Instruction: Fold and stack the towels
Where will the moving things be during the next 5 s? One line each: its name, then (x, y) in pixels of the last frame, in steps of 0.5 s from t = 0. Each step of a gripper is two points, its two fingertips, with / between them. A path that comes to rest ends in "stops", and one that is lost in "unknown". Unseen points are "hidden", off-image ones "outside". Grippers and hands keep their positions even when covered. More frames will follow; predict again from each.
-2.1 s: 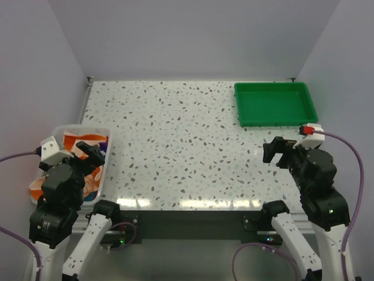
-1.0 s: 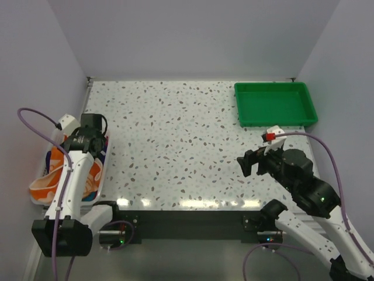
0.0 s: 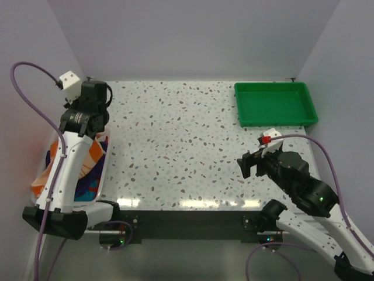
orange Doraemon towel: (72, 156) (116, 156) (160, 156) (203, 157) (205, 157) (205, 157) (205, 157) (205, 159) (206, 172) stops
robot's left gripper: (82, 113)/(82, 113) (162, 45)/(162, 45) (187, 104)/(187, 104) (180, 160)/(195, 169) (161, 137)/(175, 136) (166, 126)/(176, 127) (170, 130)/(177, 130) (172, 130)/(172, 130) (157, 127)/(157, 127) (155, 129)/(155, 129) (155, 130)/(155, 130)
robot's right gripper: (237, 159)/(257, 149) (238, 153)/(259, 144) (241, 148)/(264, 141) (233, 145)/(252, 142) (230, 154)/(241, 154) (229, 154)/(240, 153) (220, 142)/(232, 140) (202, 148)/(209, 146) (218, 180)/(223, 178) (215, 132)/(225, 130) (213, 134)/(222, 132)

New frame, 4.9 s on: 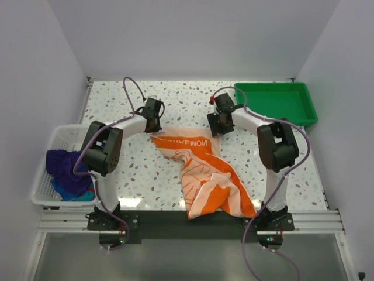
orange Doraemon towel: (205, 173) (205, 171) (203, 145) (194, 68) (186, 76) (187, 92) (188, 109) (189, 116) (190, 119) (191, 122) (191, 127)
robot's left gripper: (155, 130)/(155, 130) (154, 130)/(154, 130) (151, 106)/(151, 106) (135, 23)/(135, 23) (117, 33)/(117, 33) (110, 19)/(110, 19) (145, 28)/(145, 28) (147, 52)/(147, 52) (151, 83)/(151, 83) (152, 93)/(152, 93) (157, 131)/(157, 131)
robot's right gripper: (213, 135)/(222, 133) (215, 130)/(215, 130) (216, 98)/(216, 98) (238, 31)/(238, 31) (259, 37)/(259, 37) (264, 22)/(264, 22) (230, 27)/(230, 27) (220, 51)/(220, 51) (224, 76)/(224, 76) (228, 86)/(228, 86) (228, 123)/(228, 123)

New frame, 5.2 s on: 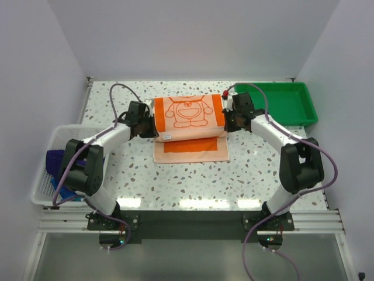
robot's left gripper: (157, 135)/(157, 135) (156, 137)/(156, 137) (152, 123)/(152, 123) (154, 146)/(154, 146) (154, 147)/(154, 147) (154, 139)/(154, 139) (156, 152)/(156, 152) (143, 163)/(153, 161) (141, 158)/(154, 154) (147, 163)/(151, 162) (150, 162)/(150, 162)
robot's right gripper: (227, 129)/(227, 129) (225, 137)/(225, 137) (227, 124)/(227, 124) (225, 145)/(225, 145) (225, 146)/(225, 146) (227, 137)/(227, 137) (227, 149)/(227, 149) (231, 158)/(236, 158) (224, 149)/(233, 149) (218, 155)/(224, 155) (223, 162)/(229, 162)

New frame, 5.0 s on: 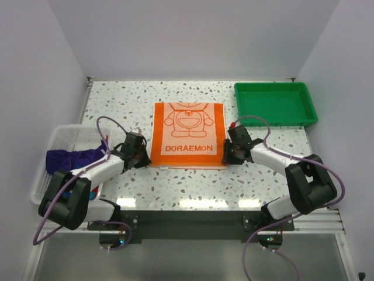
orange Doraemon towel: (189, 136) (189, 136) (189, 137) (189, 139) (189, 141) (188, 141) (188, 141) (188, 141) (188, 143) (185, 147) (184, 148)
robot's left gripper: (150, 162)/(150, 162) (150, 162)/(150, 162) (149, 163)/(149, 163) (149, 163)/(149, 163) (144, 164)/(144, 164) (134, 166)/(145, 162) (167, 148)/(177, 149) (184, 164)/(190, 167) (181, 173)/(184, 174) (176, 175)/(186, 179) (164, 153)/(174, 153)
robot's right gripper: (223, 162)/(229, 162) (225, 163)/(226, 163) (225, 159)/(225, 159) (225, 173)/(225, 173) (224, 172)/(224, 172) (225, 164)/(231, 165) (223, 139)/(226, 139) (219, 137)/(220, 137) (221, 138)/(222, 138) (221, 136)/(225, 136) (205, 161)/(209, 160)

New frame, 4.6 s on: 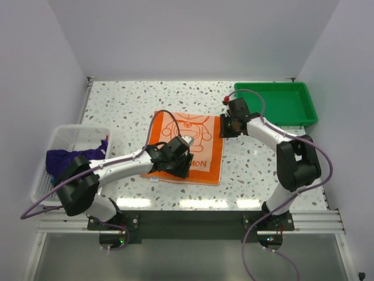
orange Doraemon towel: (184, 148) (184, 148) (184, 152) (181, 157) (180, 159) (180, 159) (180, 159) (180, 159) (180, 159) (181, 157) (183, 154)
robot's left gripper: (178, 172)/(188, 175) (163, 153)/(172, 154) (157, 168)/(166, 167) (151, 169)/(166, 169) (140, 117)/(155, 120) (147, 110)/(157, 116) (149, 114)/(158, 120) (150, 118)/(156, 123) (148, 120)/(154, 125) (148, 122)/(152, 125) (149, 123)/(149, 123)
robot's right gripper: (219, 137)/(223, 136) (204, 163)/(208, 162) (210, 178)/(216, 176) (218, 177)/(225, 175) (216, 125)/(224, 121) (213, 122)/(218, 118) (212, 127)/(216, 124) (215, 126)/(215, 126) stops

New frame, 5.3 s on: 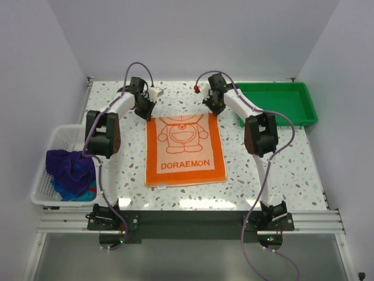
orange Doraemon towel: (185, 151) (188, 141) (189, 148) (190, 151) (191, 154) (191, 155) (191, 155) (191, 154) stops
robot's left gripper: (149, 120)/(149, 120) (148, 110)/(148, 110) (148, 128)/(148, 128) (152, 145)/(152, 145) (151, 150)/(151, 150) (152, 157)/(152, 157) (153, 166)/(153, 166) (155, 162)/(155, 162) (153, 155)/(153, 155) (151, 151)/(151, 151) (153, 162)/(154, 161)
robot's right gripper: (216, 114)/(216, 114) (219, 102)/(219, 102) (224, 116)/(224, 116) (230, 136)/(230, 136) (230, 137)/(230, 137) (231, 153)/(231, 153) (230, 155)/(230, 155) (229, 159)/(229, 159) (229, 154)/(229, 154) (230, 150)/(230, 150) (230, 159)/(230, 159)

